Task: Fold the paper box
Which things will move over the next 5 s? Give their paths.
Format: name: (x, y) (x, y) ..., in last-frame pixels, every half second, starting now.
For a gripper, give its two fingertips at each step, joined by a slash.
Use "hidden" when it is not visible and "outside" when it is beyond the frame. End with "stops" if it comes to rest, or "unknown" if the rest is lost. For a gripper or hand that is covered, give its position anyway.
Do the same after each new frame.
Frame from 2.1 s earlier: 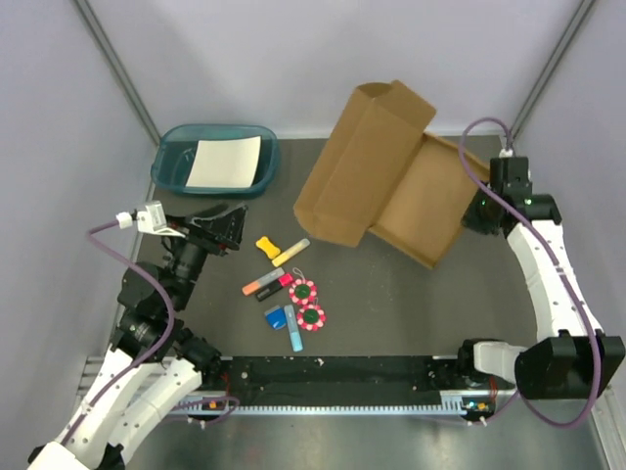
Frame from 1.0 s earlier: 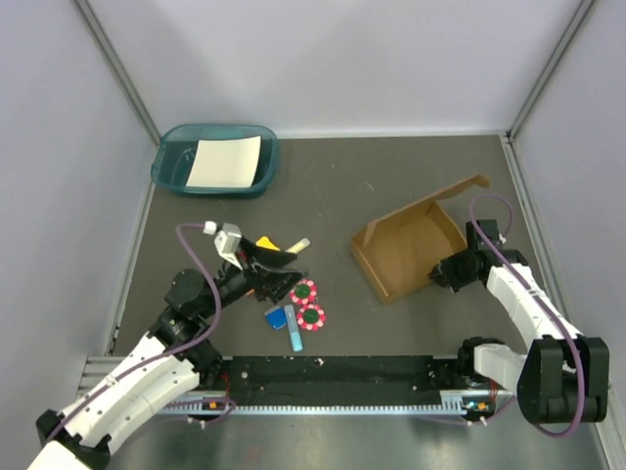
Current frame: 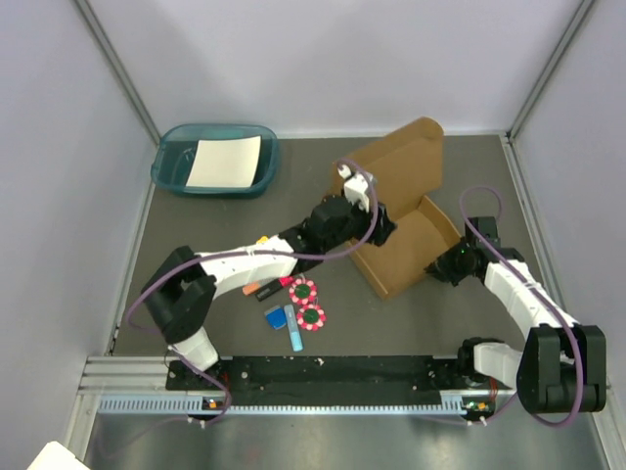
brown cardboard box: (399, 207) (391, 205) (385, 205) (385, 205) (385, 205) (380, 204) (369, 200) (362, 194) (364, 195) (368, 199) (373, 204)
yellow highlighter: hidden hidden (291, 253) (291, 253) (291, 253) (292, 254) (294, 257) (286, 254) (281, 242) (292, 235) (304, 229)
robot's left gripper: (375, 216)/(395, 225) (371, 193)/(391, 199) (365, 201)/(385, 206) (283, 196)/(313, 197) (283, 235)/(308, 247) (282, 250)/(302, 259) (291, 258)/(297, 261) (282, 259)/(288, 261) (275, 243)/(282, 244) (276, 238)/(283, 240) (284, 233)/(291, 233)
robot's right gripper: (427, 269)/(428, 271) (427, 265)/(433, 271) (430, 245)/(439, 252) (426, 238)/(436, 243) (425, 230)/(434, 235) (423, 234)/(432, 238) (423, 234)/(431, 238) (423, 233)/(431, 238) (415, 152)/(420, 155) (375, 146)/(381, 147) (392, 210)/(399, 211)

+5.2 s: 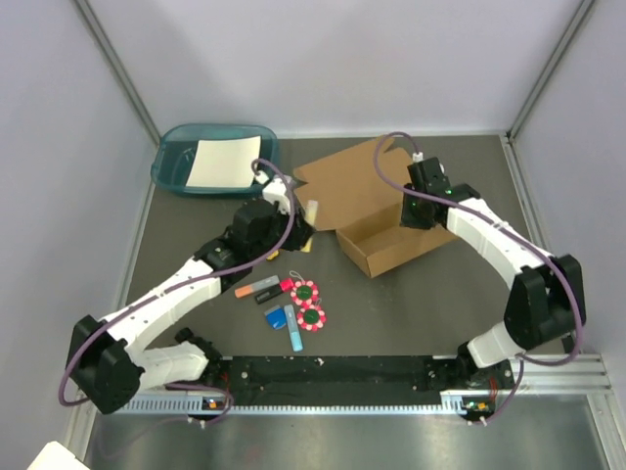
brown cardboard box: (376, 206) (382, 208) (384, 208) (382, 208) (392, 212) (395, 213) (395, 213) (397, 213) (399, 224) (372, 220) (361, 216)
yellow highlighter: (309, 225) (357, 226) (383, 245) (381, 268) (381, 275) (381, 277) (381, 277) (380, 277) (366, 283) (348, 281) (342, 279)
pink flower keychain: (304, 293) (304, 293) (304, 293) (304, 293) (304, 293) (304, 293) (304, 293) (304, 293) (304, 293) (296, 295) (291, 296)
robot's left gripper: (307, 228)/(313, 230) (370, 206)/(376, 209) (379, 241)/(388, 244) (362, 250)/(374, 254) (338, 246)/(351, 249) (322, 227)/(341, 231) (326, 249)/(349, 253) (338, 252)/(350, 254) (341, 245)/(343, 246) (312, 249)/(314, 249) (303, 248)/(305, 248)
robot's right gripper: (402, 223)/(409, 224) (402, 252)/(409, 254) (407, 255)/(416, 259) (409, 257)/(419, 261) (381, 278)/(390, 281) (406, 232)/(419, 236) (443, 233)/(461, 240) (443, 239)/(461, 245) (442, 238)/(459, 244) (436, 238)/(453, 244) (411, 249)/(426, 252)

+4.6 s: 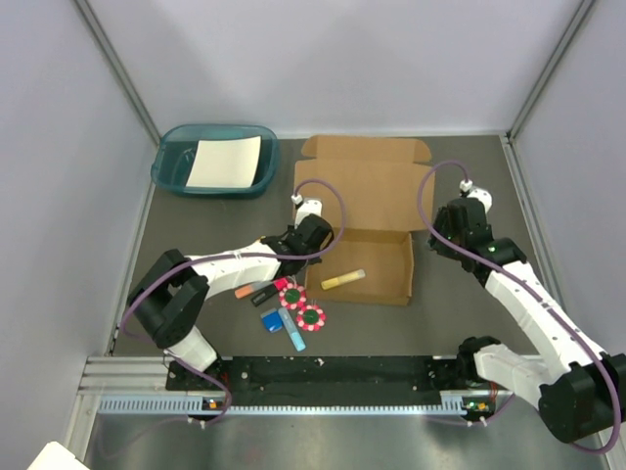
robot's left gripper: (308, 249)/(309, 249) (303, 248)/(305, 249) (305, 249)/(307, 249) (286, 237)/(307, 236) (272, 186)/(295, 183) (280, 171)/(298, 169) (287, 159)/(301, 160) (288, 168)/(302, 169) (301, 176)/(308, 176) stops
robot's right gripper: (430, 239)/(448, 244) (405, 251)/(419, 253) (399, 256)/(406, 257) (396, 241)/(413, 244) (417, 198)/(435, 203) (407, 208)/(423, 212) (405, 210)/(420, 213) (404, 211)/(420, 215) (405, 211)/(420, 215) (422, 207)/(440, 212) (426, 179)/(450, 183)

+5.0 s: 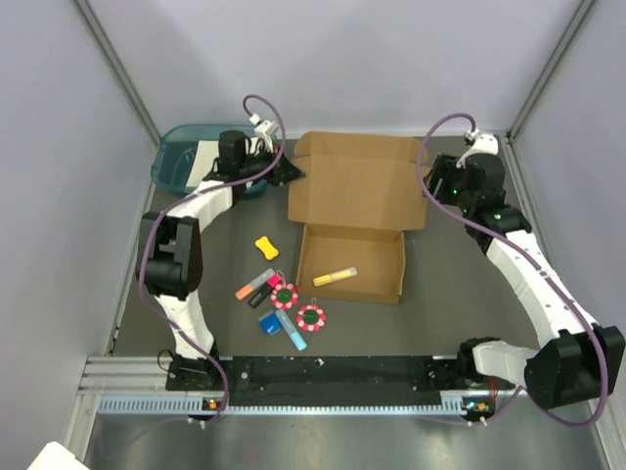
brown cardboard box: (356, 213) (357, 212) (357, 212) (355, 211) (354, 210) (355, 208) (354, 213) (352, 220) (353, 229) (355, 238) (357, 247)
yellow highlighter: (335, 276) (334, 275) (334, 275) (333, 274) (333, 273) (336, 272) (334, 273) (333, 278) (334, 283) (337, 288) (340, 294)
pink flower keychain: (311, 316) (311, 316) (311, 316) (311, 316) (311, 316) (311, 316) (311, 316) (311, 316) (311, 320) (312, 324) (312, 330)
robot's left gripper: (304, 174)/(304, 174) (306, 172)/(306, 172) (305, 172)/(305, 172) (304, 171)/(304, 171) (302, 172)/(302, 172) (302, 172)/(302, 172) (301, 175)/(301, 175) (298, 184)/(298, 184) (302, 192)/(302, 192) (302, 204)/(302, 204) (303, 215)/(303, 215)
robot's right gripper: (426, 179)/(450, 183) (416, 184)/(436, 185) (415, 183)/(429, 184) (412, 178)/(423, 177) (410, 184)/(421, 184) (412, 180)/(416, 180) (412, 185)/(412, 185) (410, 192)/(410, 192) (411, 201)/(411, 201) (411, 212)/(411, 212) (412, 224)/(412, 224)

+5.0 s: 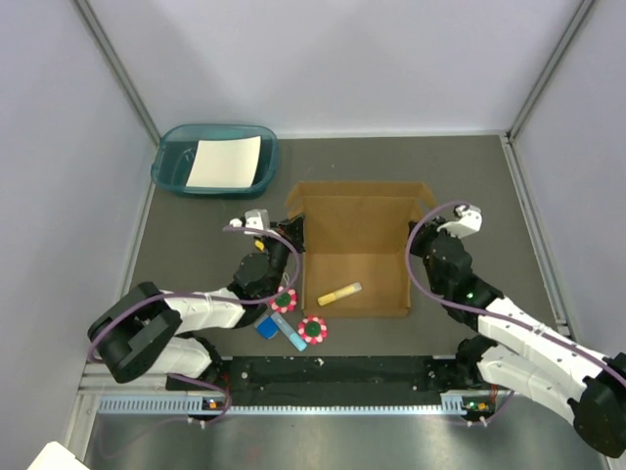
brown cardboard box: (357, 247) (364, 255) (362, 249) (356, 229) (350, 217) (352, 215) (356, 220) (356, 221) (356, 221) (359, 218) (363, 216)
yellow highlighter: (339, 294) (346, 302) (341, 295) (332, 257) (326, 229) (333, 231) (337, 237) (336, 236) (336, 235) (340, 234) (343, 233)
robot's left gripper: (303, 215)/(303, 215) (307, 224)/(307, 224) (310, 213)/(310, 213) (307, 186)/(307, 186) (304, 174)/(304, 174) (306, 177)/(306, 177) (303, 187)/(303, 187) (307, 193)/(307, 193) (300, 184)/(300, 184) (307, 178)/(307, 178) (311, 175)/(311, 175)
robot's right gripper: (412, 223)/(412, 223) (415, 229)/(415, 229) (417, 228)/(417, 228) (408, 214)/(408, 214) (407, 204)/(407, 204) (407, 197)/(407, 197) (405, 199)/(405, 199) (410, 205)/(410, 205) (407, 214)/(424, 217) (427, 183)/(455, 187) (415, 192)/(439, 189)

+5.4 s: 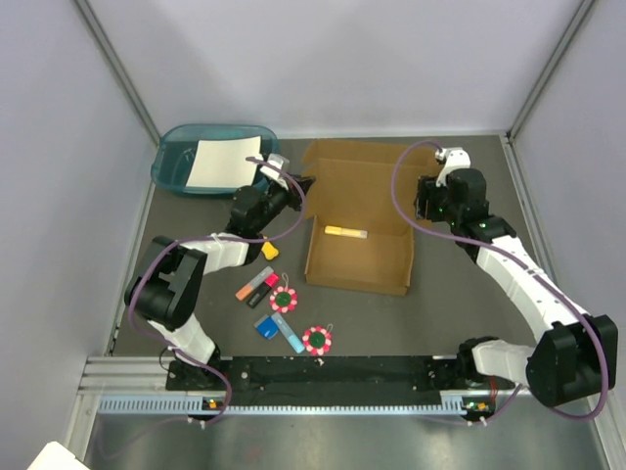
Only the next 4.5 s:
brown cardboard box: (366, 213) (366, 213) (366, 213) (367, 214) (369, 214) (369, 213) (367, 213) (373, 221) (376, 225) (376, 227)
yellow highlighter: (346, 232) (346, 232) (346, 232) (349, 233) (352, 231) (353, 230) (350, 229) (355, 234) stops
robot's left gripper: (314, 177)/(314, 177) (313, 178)/(313, 178) (313, 178)/(313, 178) (313, 177)/(314, 178) (297, 168)/(309, 173) (295, 170)/(309, 177) (312, 176)/(312, 176) (322, 187)/(322, 187) (325, 193)/(325, 193) (328, 197)/(328, 197)
robot's right gripper: (417, 201)/(439, 199) (428, 196)/(452, 195) (426, 191)/(437, 190) (426, 196)/(426, 196) (431, 197)/(431, 197) (428, 197)/(428, 197) (426, 197)/(426, 197) (431, 205)/(431, 205) stops

